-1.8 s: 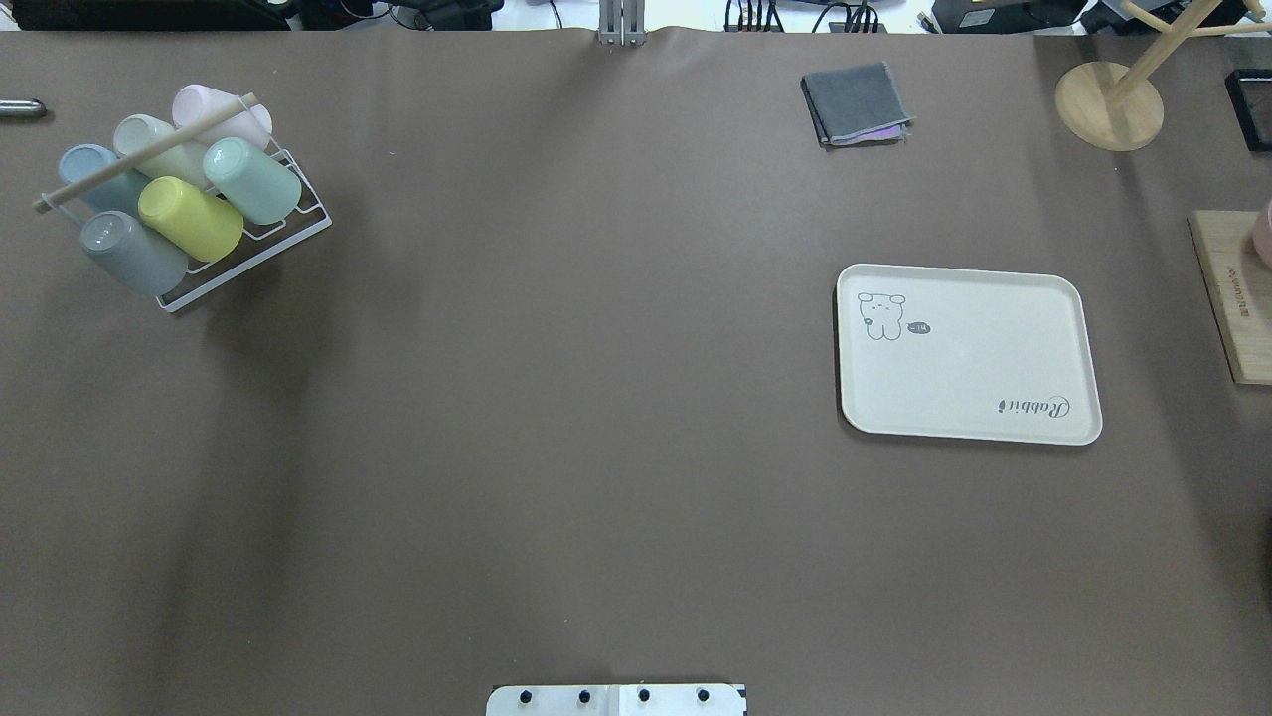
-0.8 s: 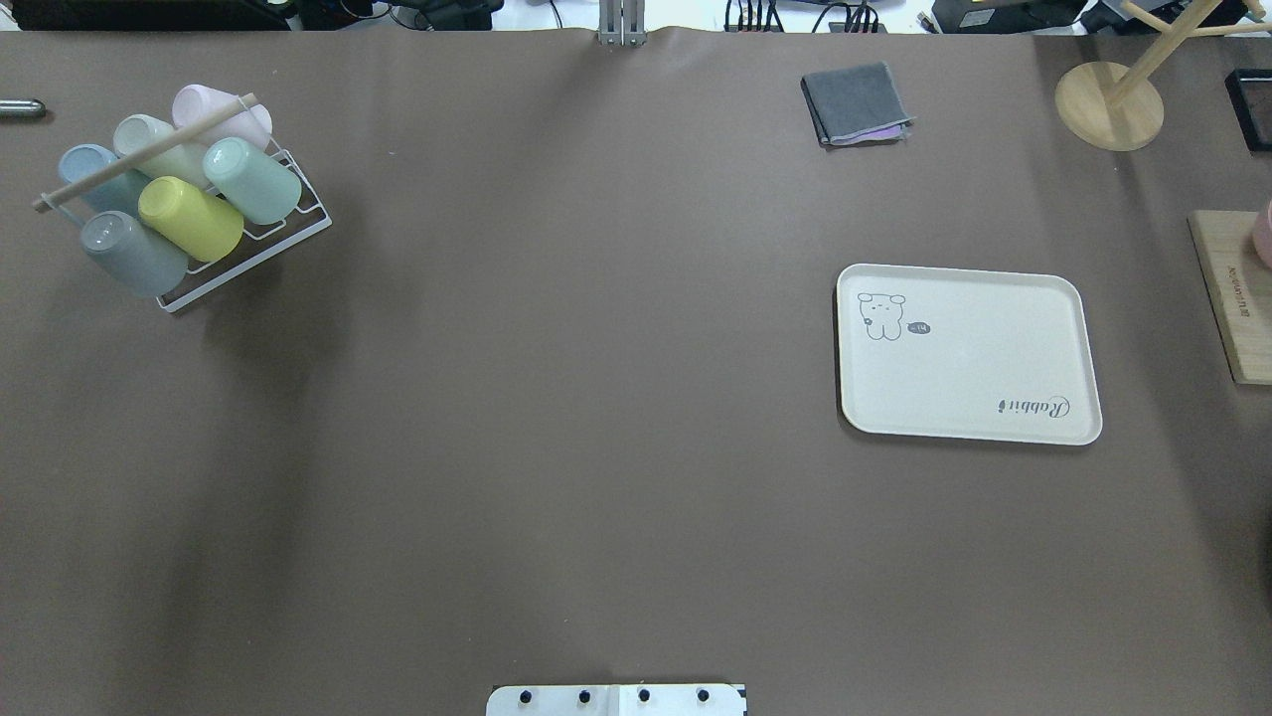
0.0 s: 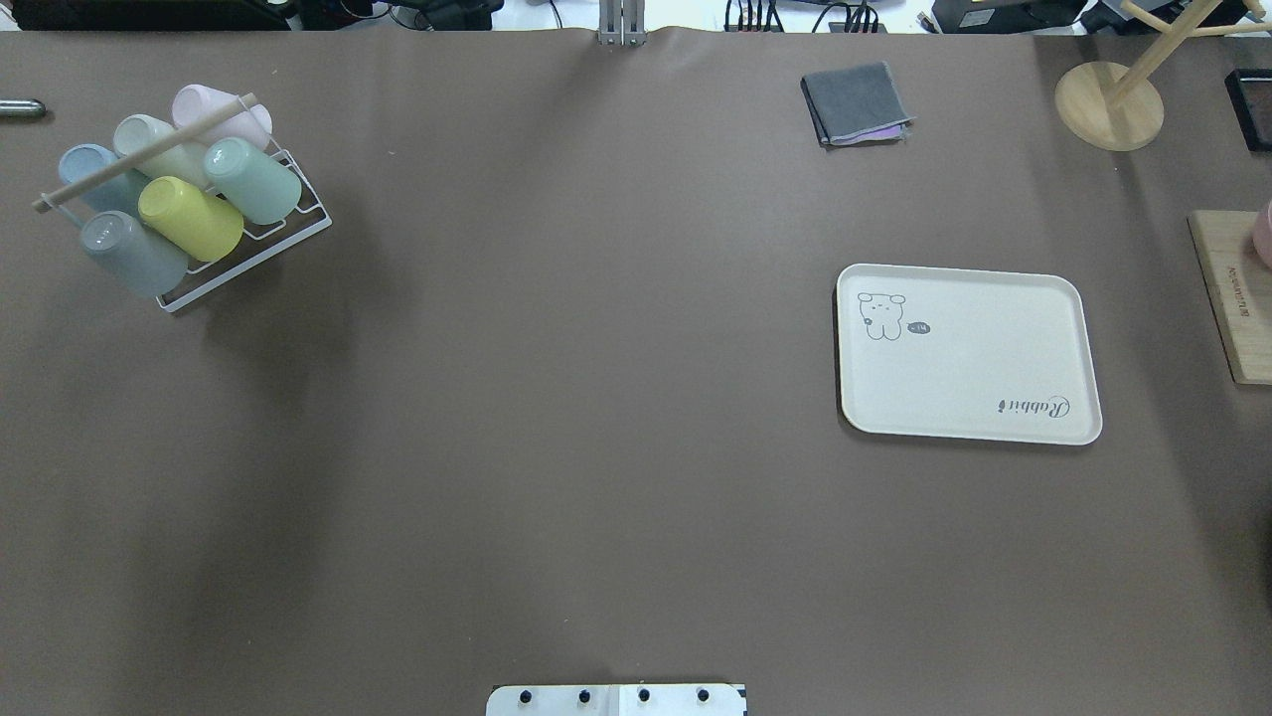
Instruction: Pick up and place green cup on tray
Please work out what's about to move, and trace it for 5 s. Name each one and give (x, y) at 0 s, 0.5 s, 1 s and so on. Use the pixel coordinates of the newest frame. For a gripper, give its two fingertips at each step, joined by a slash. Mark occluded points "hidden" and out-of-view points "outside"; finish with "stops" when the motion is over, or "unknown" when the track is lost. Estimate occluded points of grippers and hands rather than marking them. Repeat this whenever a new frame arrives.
white rabbit tray: (968, 354) (968, 354) (968, 354) (968, 354) (968, 354) (968, 354) (968, 354) (965, 352) (961, 351) (939, 359) (860, 361)
robot's left gripper: outside outside outside outside/(25, 158) (52, 63)/(108, 158) (127, 66)/(150, 163) (195, 51)/(166, 135) (258, 128)/(197, 183) (275, 158)/(207, 202) (284, 163)/(217, 203) (294, 166)/(227, 204)
robot's right gripper: outside outside outside (1220, 263)/outside (1133, 287)/(1210, 288) (1083, 303)/(1149, 312) (1067, 324)/(1126, 333) (1062, 338)/(1101, 343) (1076, 347)/(1079, 347) (1059, 344)/(1062, 344) (993, 332)/(995, 332)

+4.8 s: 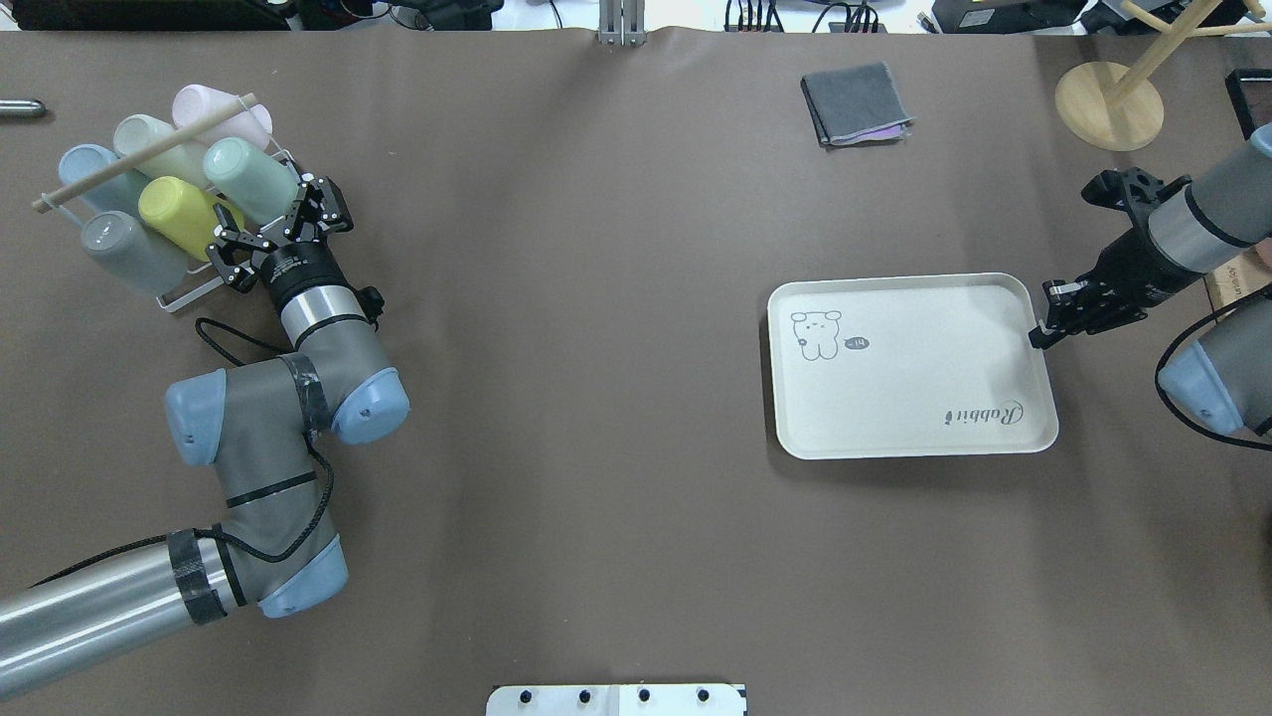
white rabbit tray: (912, 366) (799, 360) (664, 374) (616, 374) (606, 379) (603, 384) stops
robot's left gripper: (291, 166)/(223, 205) (293, 165)/(227, 203) (291, 161)/(225, 198) (291, 161)/(226, 198) (294, 164)/(229, 200) (292, 167)/(229, 203) (287, 165)/(231, 196) (281, 152)/(235, 176) stops
robot's right gripper: (1033, 342)/(1035, 342) (913, 332)/(916, 332) (789, 348)/(792, 348) (740, 356)/(743, 356) (731, 358)/(734, 359) (723, 370)/(731, 372) (748, 329)/(799, 338) (928, 271)/(996, 276) (1168, 276)/(1247, 276) outside outside

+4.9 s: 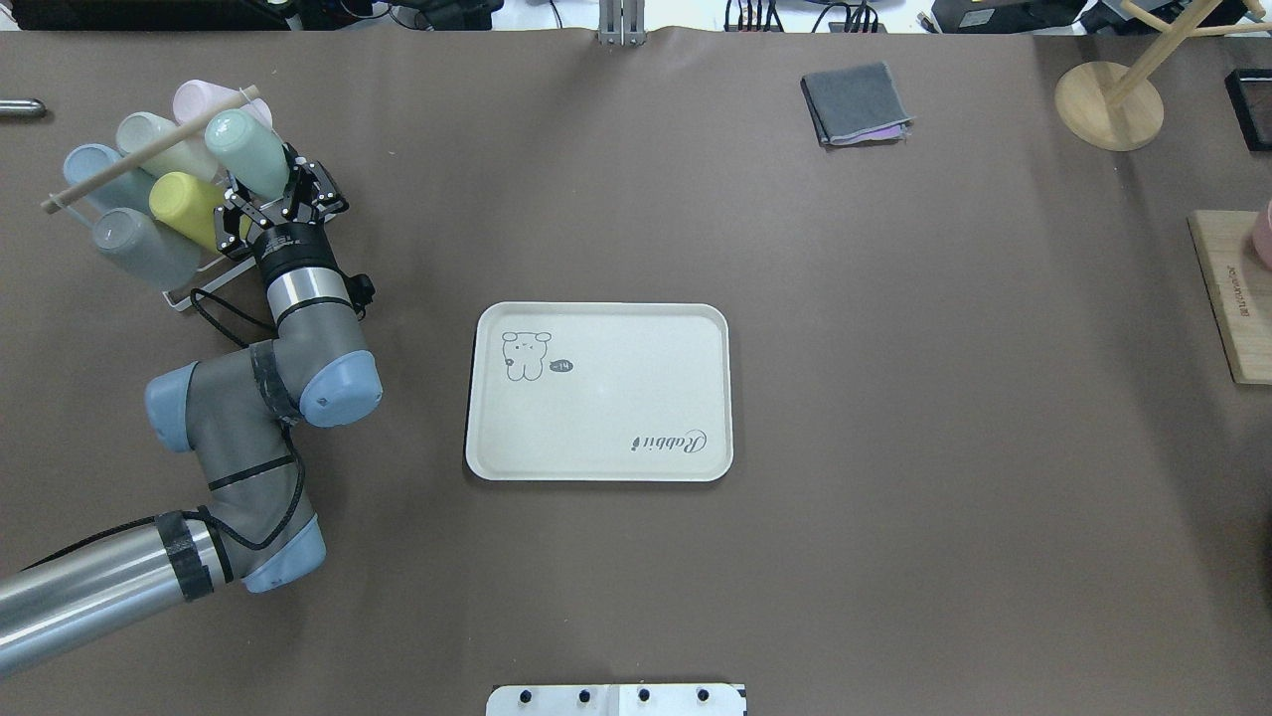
mint green cup: (248, 155) (241, 173) (222, 174) (213, 151) (220, 116) (282, 94) (407, 186) (518, 284) (591, 352) (609, 357) (603, 344)
robot's left gripper: (287, 150)/(238, 172) (284, 167)/(233, 187) (264, 169)/(211, 189) (260, 150)/(203, 169) (271, 110)/(212, 132) (331, 91)/(289, 124) (442, 167)/(429, 210) (519, 251)/(532, 310) (607, 331)/(630, 389) (604, 333)/(625, 384) (605, 320)/(625, 369)

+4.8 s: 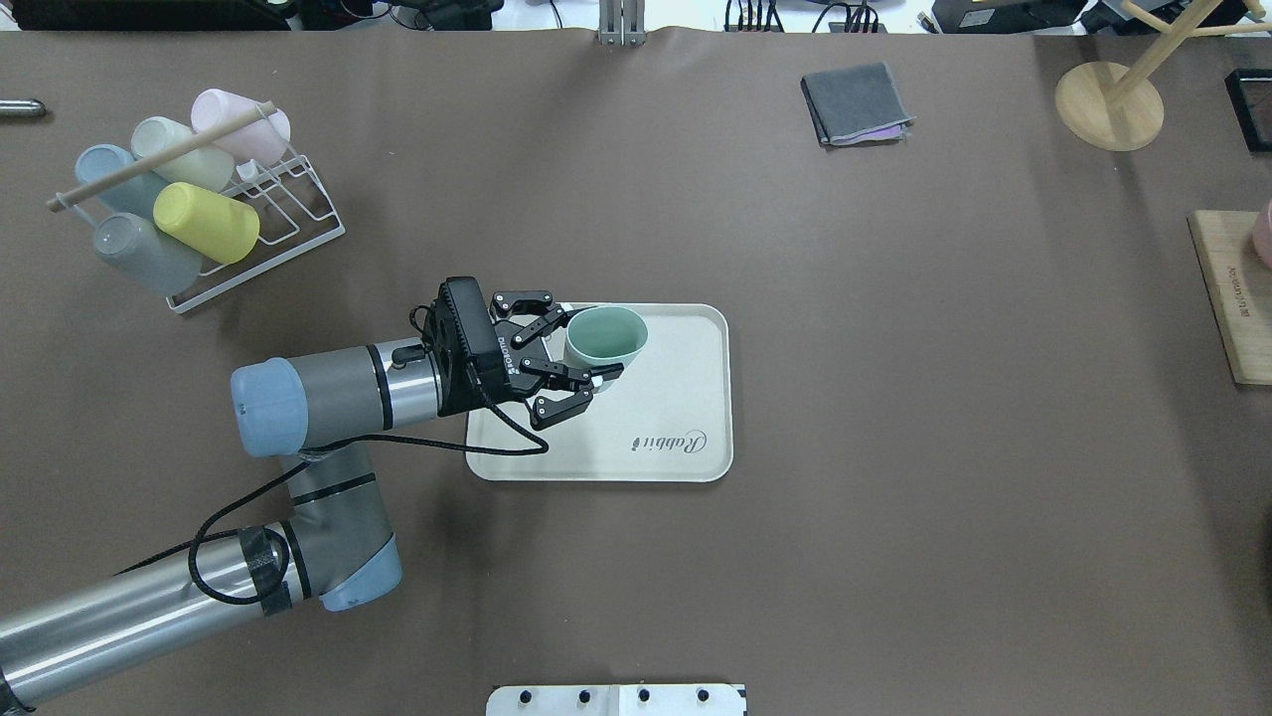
mint green cup: (604, 342) (603, 347) (601, 352) (602, 356) (607, 359) (609, 361) (603, 355) (592, 354) (578, 357) stops
robot's left gripper: (601, 320)/(622, 369) (605, 322)/(624, 371) (597, 326)/(614, 374) (604, 337)/(621, 381) (608, 342)/(626, 384) (608, 339)/(626, 383) (606, 334)/(624, 378) (580, 309)/(604, 375) (572, 301)/(596, 369) (586, 275)/(614, 345) (525, 180)/(568, 244)

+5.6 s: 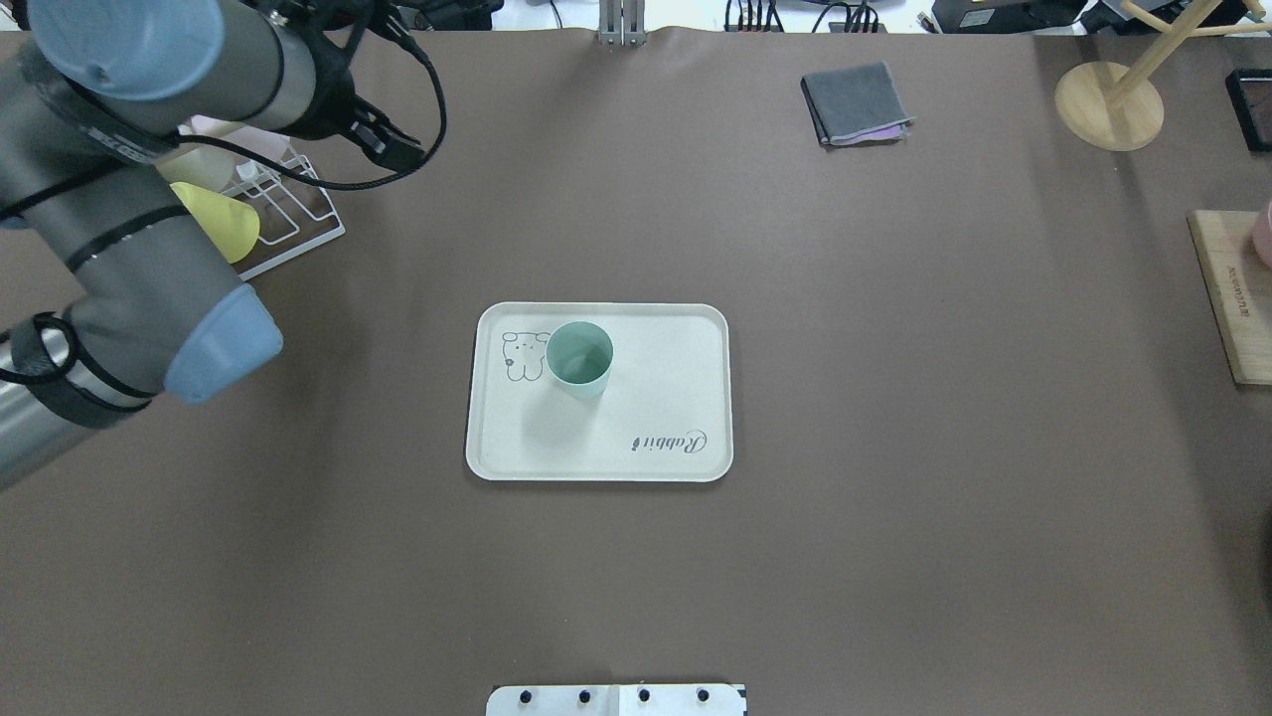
robot's left gripper: (343, 89)/(410, 148) (121, 10)/(207, 52) outside/(37, 93) outside outside outside outside outside outside outside outside

